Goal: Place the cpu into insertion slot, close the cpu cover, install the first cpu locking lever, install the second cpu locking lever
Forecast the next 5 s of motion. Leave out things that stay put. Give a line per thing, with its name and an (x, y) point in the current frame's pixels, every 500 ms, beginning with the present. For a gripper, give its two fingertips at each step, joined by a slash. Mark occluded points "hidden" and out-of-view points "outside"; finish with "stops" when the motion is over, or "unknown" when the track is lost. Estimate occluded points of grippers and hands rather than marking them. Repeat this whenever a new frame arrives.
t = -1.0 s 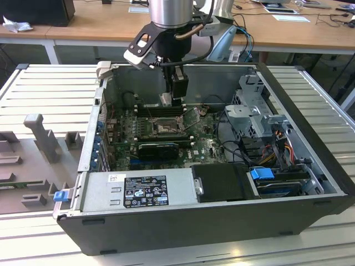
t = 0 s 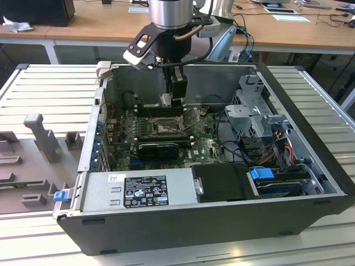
silver cpu chip: (170, 100) (170, 102) (171, 104) (171, 106) (171, 108) (170, 111) (169, 113) (168, 114) (168, 116) (168, 119) (167, 122)
gripper: (175, 107)/(171, 95) (175, 107)/(171, 96) (175, 108)/(172, 96) (174, 110)/(172, 98) (174, 114)/(172, 102) (173, 117)/(172, 105) (171, 120)/(170, 108) (170, 121)/(169, 110) (170, 122)/(168, 111) (169, 126)/(168, 115) (168, 130)/(167, 119)

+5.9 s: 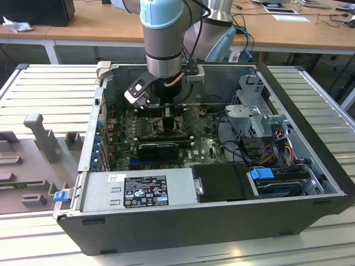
gripper: (169, 132)/(168, 121) (168, 133)/(168, 122) (168, 133)/(168, 122) (168, 133)/(168, 120) (169, 132)/(168, 119) (169, 130)/(168, 117) (169, 127)/(168, 119) (168, 123)/(168, 123) stops

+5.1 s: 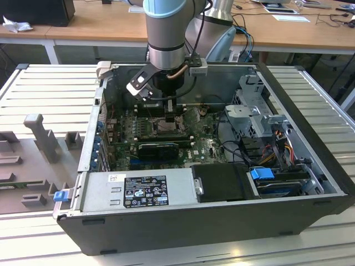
gripper: (170, 122)/(170, 122) (170, 122)/(170, 121) (170, 121)/(170, 121) (170, 121)/(170, 120) (170, 120)/(170, 120) (170, 119)/(170, 119) (170, 117)/(170, 117) (171, 116)/(171, 116) (172, 116)/(172, 115) (174, 115)/(174, 115) (174, 111)/(174, 111)

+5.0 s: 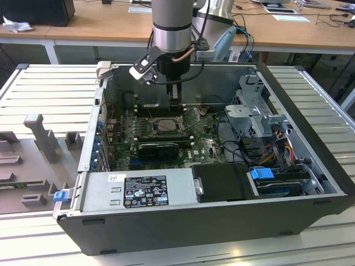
gripper: (174, 111)/(174, 111) (177, 111)/(177, 111) (178, 111)/(178, 111) (180, 111)/(180, 111) (182, 111)/(182, 111) (188, 111)/(188, 110) (196, 111)/(196, 111) (201, 111)/(201, 111) (206, 113)/(206, 113) (205, 115)/(205, 115) (203, 115)/(203, 115)

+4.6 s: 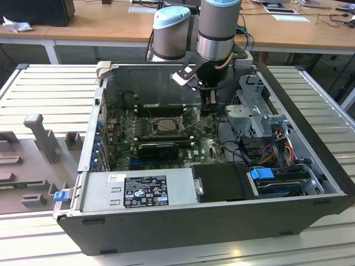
metal cpu cover frame: (190, 119) (189, 118) (189, 118) (188, 117) (187, 117) (186, 117) (186, 116) (185, 116) (185, 116) stops
gripper: (205, 115)/(205, 115) (203, 115)/(203, 115) (201, 115)/(201, 115) (199, 115)/(199, 115) (198, 115)/(198, 115) (197, 115)/(197, 115) (196, 115)/(196, 115) (195, 115)/(195, 115) (194, 116)/(194, 115) stops

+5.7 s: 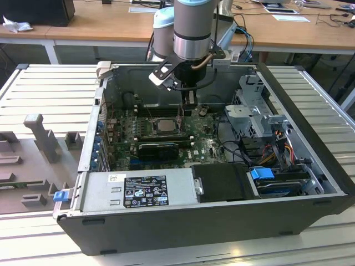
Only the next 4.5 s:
metal cpu cover frame: (180, 116) (171, 123) (167, 125) stops
gripper: (187, 116)/(187, 116) (180, 116)/(180, 116) (179, 118)/(179, 118) (175, 119)/(175, 119) (169, 120)/(169, 120) (167, 120)/(167, 120) (166, 120)/(166, 120) (166, 118)/(166, 118) stops

